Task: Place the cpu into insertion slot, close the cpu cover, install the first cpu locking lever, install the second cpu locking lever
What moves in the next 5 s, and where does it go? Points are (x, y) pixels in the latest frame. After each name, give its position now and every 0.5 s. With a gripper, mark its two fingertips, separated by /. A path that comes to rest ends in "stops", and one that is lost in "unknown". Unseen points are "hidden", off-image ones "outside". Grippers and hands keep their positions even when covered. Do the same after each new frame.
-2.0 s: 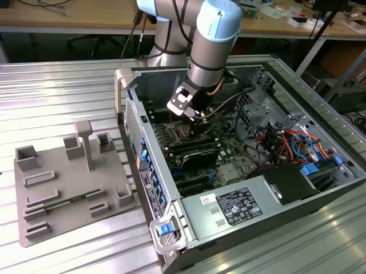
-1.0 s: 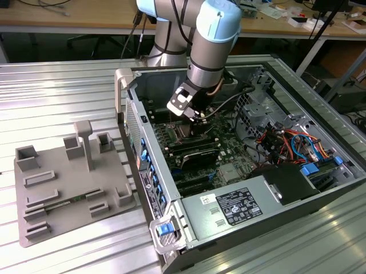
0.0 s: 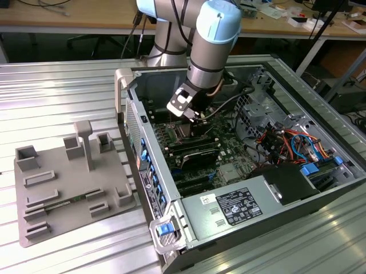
gripper: (193, 135)/(187, 122) (194, 133)/(187, 120) (195, 131)/(188, 117) (193, 128)/(190, 121) (191, 123)/(191, 123) stops

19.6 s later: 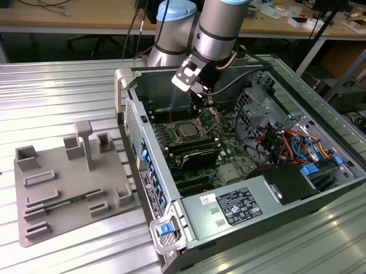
gripper: (194, 110)/(194, 110) (195, 109)/(194, 109) (195, 108)/(195, 108) (195, 107)/(195, 107) (196, 107)/(196, 107) (199, 106)/(198, 106) (201, 106)/(201, 106) (204, 105)/(204, 105) (206, 105)/(205, 105) (208, 105)/(207, 105) (210, 105)/(210, 104)

